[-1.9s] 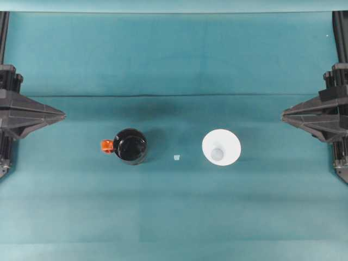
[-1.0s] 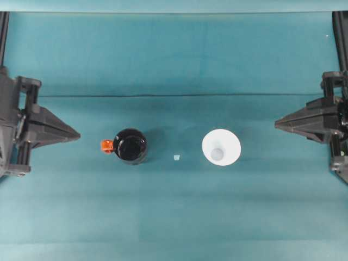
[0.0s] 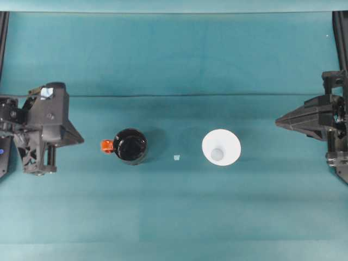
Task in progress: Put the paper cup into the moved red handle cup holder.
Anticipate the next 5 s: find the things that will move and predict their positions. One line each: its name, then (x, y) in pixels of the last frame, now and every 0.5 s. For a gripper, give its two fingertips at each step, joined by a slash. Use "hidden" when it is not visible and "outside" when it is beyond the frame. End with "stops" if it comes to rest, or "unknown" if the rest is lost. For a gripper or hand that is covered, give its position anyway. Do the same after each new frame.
black cup holder with red handle: (128, 146) (128, 146) (128, 146) (128, 146) (129, 145) (129, 144) (140, 138) (163, 142) (171, 147) (173, 148) (174, 148)
robot's left gripper: (86, 141)/(86, 142) (94, 123)/(96, 158) (102, 129)/(106, 162) (114, 135)/(117, 167) (115, 135)/(118, 166) (116, 146)/(117, 155) (124, 139)/(125, 148) (150, 137)/(149, 147) (157, 145)/(157, 154) (160, 147)/(159, 156) (163, 146)/(162, 155)

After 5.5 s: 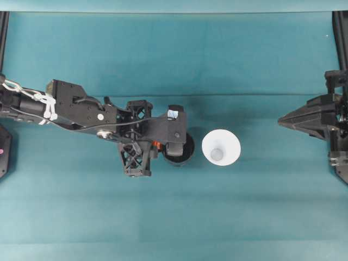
white paper cup: (221, 147) (221, 147) (221, 147) (221, 147) (221, 147) (221, 147) (221, 147) (221, 147) (222, 147) (224, 148) (220, 137)
robot's left gripper: (162, 146)/(162, 155) (162, 135)/(160, 168) (154, 130)/(152, 164) (117, 114)/(114, 153) (104, 112)/(100, 151) (101, 112)/(97, 151) stops
robot's right gripper: (281, 121)/(281, 121) (281, 121)/(281, 121) (281, 121)/(281, 120) (282, 120)/(282, 120) (271, 118)/(273, 109) (244, 134)/(252, 97) (224, 140)/(234, 108) (220, 145)/(230, 115) (224, 138)/(228, 126) (224, 137)/(224, 137) (222, 121)/(222, 121)

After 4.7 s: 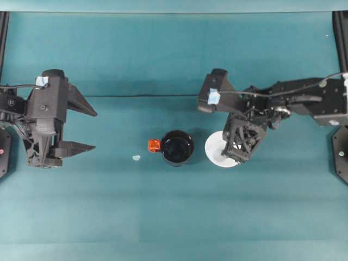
white paper cup: (224, 149) (218, 130) (196, 129) (181, 137) (175, 146) (173, 146) (177, 148) stops
robot's right gripper: (225, 137)/(225, 137) (220, 113)/(220, 113) (196, 110)/(196, 110) (180, 119)/(180, 119) (176, 131)/(176, 131) (174, 132)/(174, 131) (171, 149)/(179, 119) (168, 148)/(176, 117) (177, 136)/(185, 100) (201, 136)/(206, 98) (222, 137)/(227, 99)

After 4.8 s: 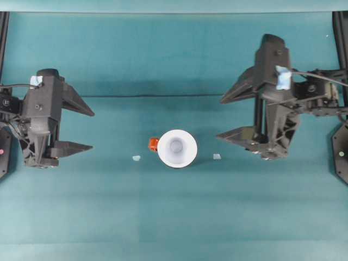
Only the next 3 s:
robot's right gripper: (215, 136)/(220, 98) (225, 137)/(229, 99) (226, 137)/(230, 99) stops

